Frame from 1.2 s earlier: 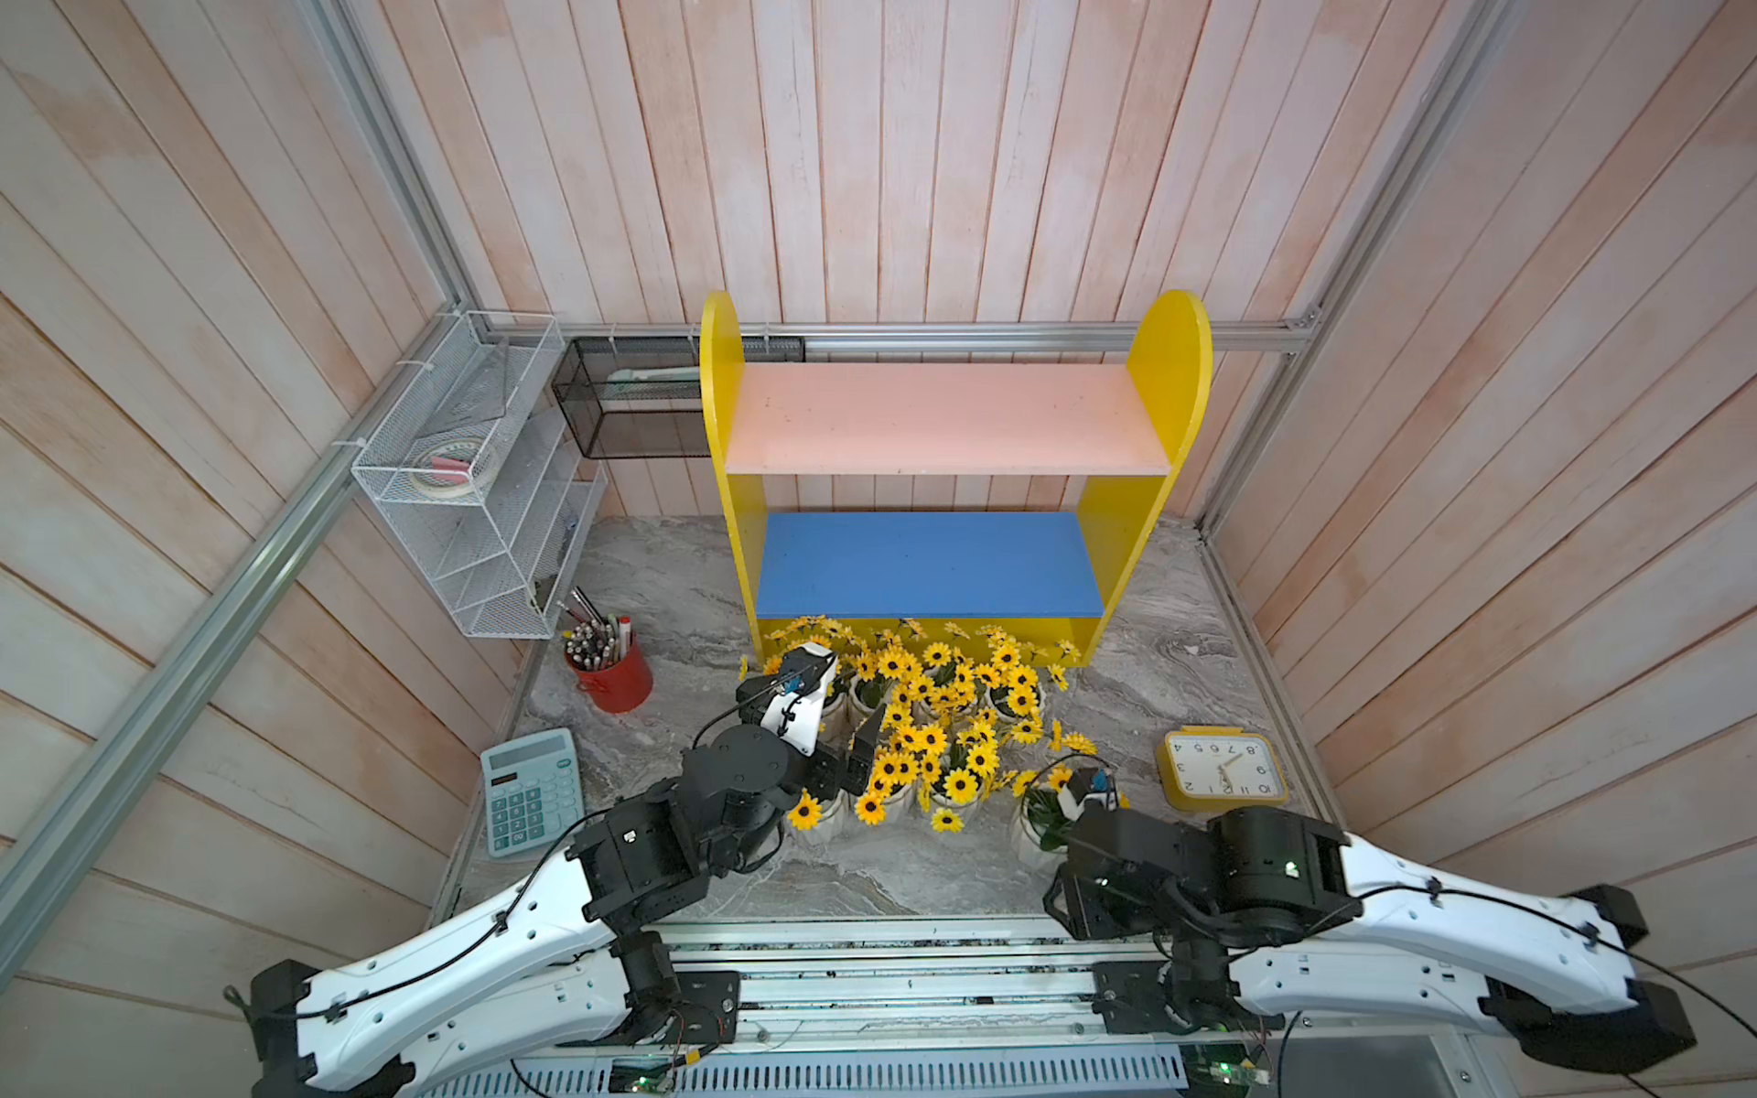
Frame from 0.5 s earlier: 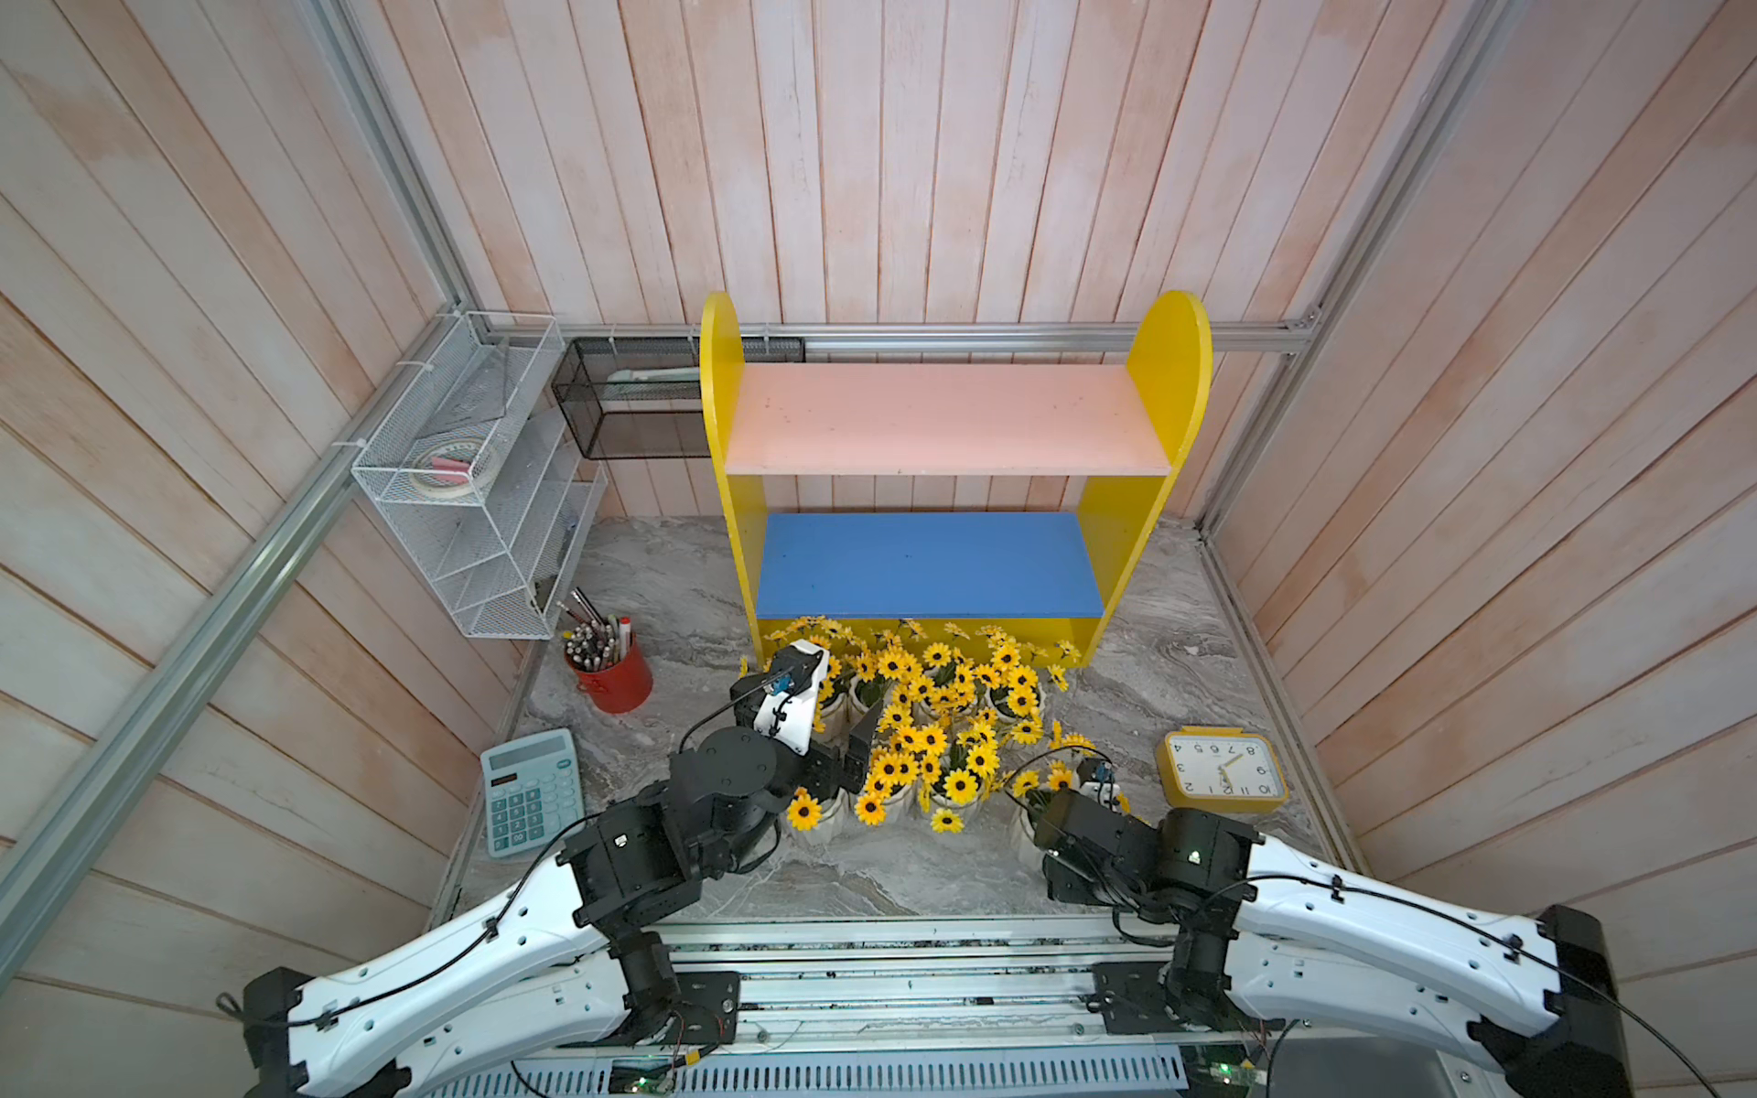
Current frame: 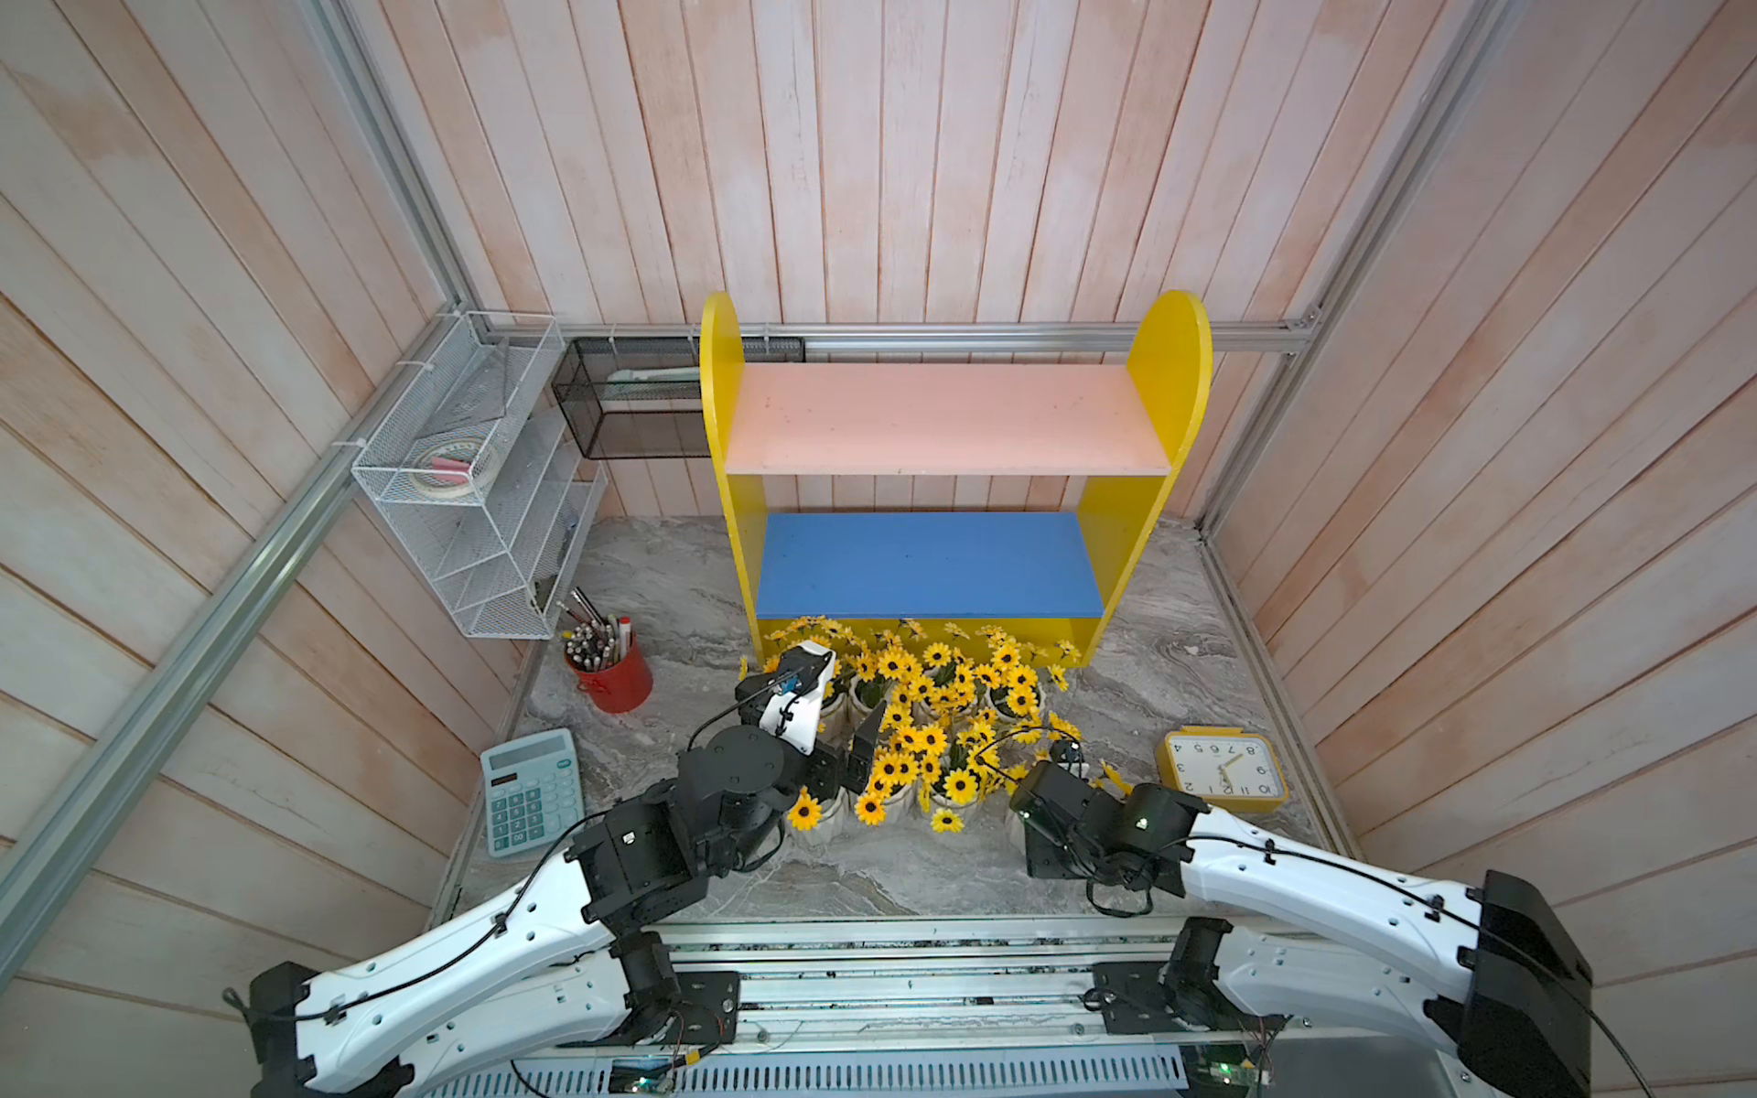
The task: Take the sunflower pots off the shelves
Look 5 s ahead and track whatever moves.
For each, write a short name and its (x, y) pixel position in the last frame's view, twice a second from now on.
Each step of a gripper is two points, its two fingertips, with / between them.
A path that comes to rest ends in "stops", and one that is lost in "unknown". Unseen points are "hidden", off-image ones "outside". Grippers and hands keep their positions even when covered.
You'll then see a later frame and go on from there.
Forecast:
robot's left gripper: (803, 668)/(882, 706) (801, 667)/(880, 704) (792, 665)/(872, 702) (755, 631)/(844, 660) (735, 619)/(816, 644) (654, 629)/(721, 617) (654, 659)/(720, 655) stops
robot's right gripper: (1029, 844)/(1074, 844) (1014, 813)/(1058, 809) (1008, 824)/(1057, 820) (997, 754)/(1064, 748) (1032, 638)/(1109, 627) (1188, 607)/(1252, 637) (1177, 622)/(1242, 645) (1165, 642)/(1233, 662) (1144, 689)/(1212, 703) (1145, 654)/(1214, 672) (1145, 655)/(1215, 674)

